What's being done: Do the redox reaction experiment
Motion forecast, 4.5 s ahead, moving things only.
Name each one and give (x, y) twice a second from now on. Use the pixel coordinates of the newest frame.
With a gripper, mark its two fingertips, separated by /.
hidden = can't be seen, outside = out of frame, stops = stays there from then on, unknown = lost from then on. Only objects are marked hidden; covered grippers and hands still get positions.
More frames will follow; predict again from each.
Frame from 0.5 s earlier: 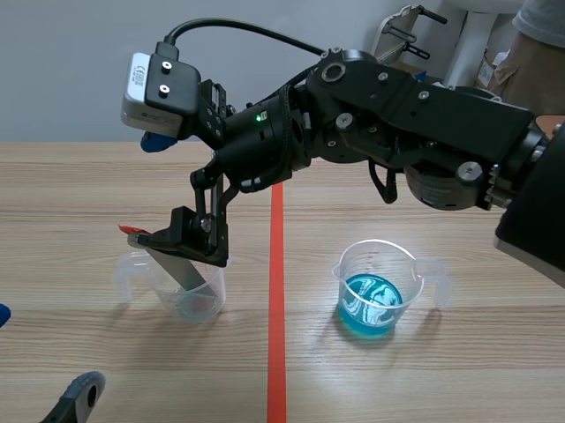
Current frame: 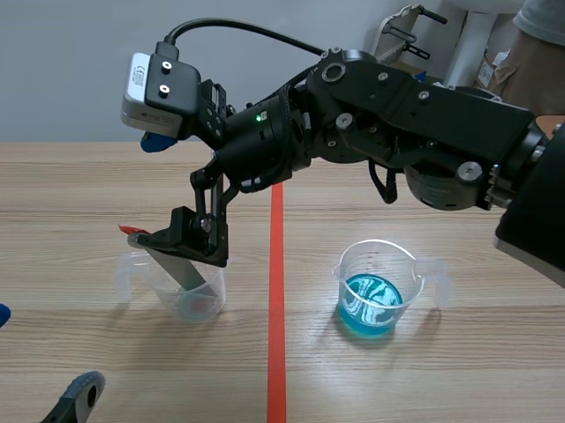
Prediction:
metal strip with red tab: (167, 259) (167, 259) (167, 259) (167, 259) (167, 259) (168, 274) (196, 293) stops
robot's left gripper: outside/(83, 373) outside/(83, 373) outside/(83, 373) outside/(83, 373) outside/(83, 373) outside/(83, 373) outside/(78, 375) outside/(25, 309) outside/(11, 256) outside/(14, 251)
robot's right gripper: (133, 230)/(147, 145) (133, 230)/(147, 145) (133, 230)/(147, 145) (133, 230)/(147, 145) (133, 230)/(147, 145) (151, 273)/(174, 184) (274, 275)/(324, 196) (357, 270)/(431, 186) (371, 245)/(463, 167) (372, 250)/(464, 172)

